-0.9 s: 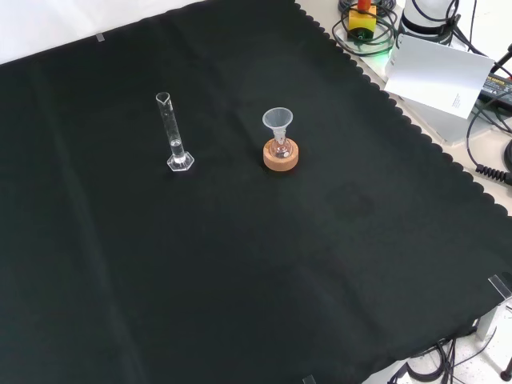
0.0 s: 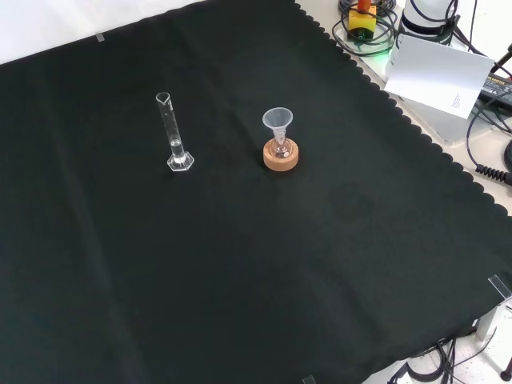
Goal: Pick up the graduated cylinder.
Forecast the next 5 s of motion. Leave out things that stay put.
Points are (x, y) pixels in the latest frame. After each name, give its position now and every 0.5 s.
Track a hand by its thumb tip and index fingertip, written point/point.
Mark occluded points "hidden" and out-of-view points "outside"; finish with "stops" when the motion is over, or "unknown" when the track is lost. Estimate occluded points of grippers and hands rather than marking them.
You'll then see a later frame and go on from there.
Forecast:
white five-fingered robot hand: outside outside outside (206, 28)/(155, 14) (194, 50)/(143, 38) (190, 80)/(142, 73) (193, 94)/(144, 85) (195, 107)/(145, 97) (192, 116)/(143, 108) (187, 121)/(139, 114) (186, 125)/(139, 122)

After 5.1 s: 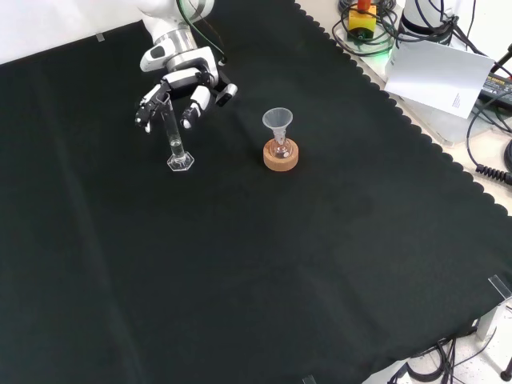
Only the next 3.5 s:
glass graduated cylinder: (174, 135) (174, 135) (174, 135) (174, 135) (173, 134) (173, 133) (176, 129) (176, 117)
white five-fingered robot hand: (186, 126)/(139, 123) (186, 130)/(144, 129) (184, 132)/(150, 132) (183, 134)/(152, 134) (181, 134)/(154, 136) (180, 134)/(157, 137) (181, 131)/(164, 137) (183, 122)/(165, 128)

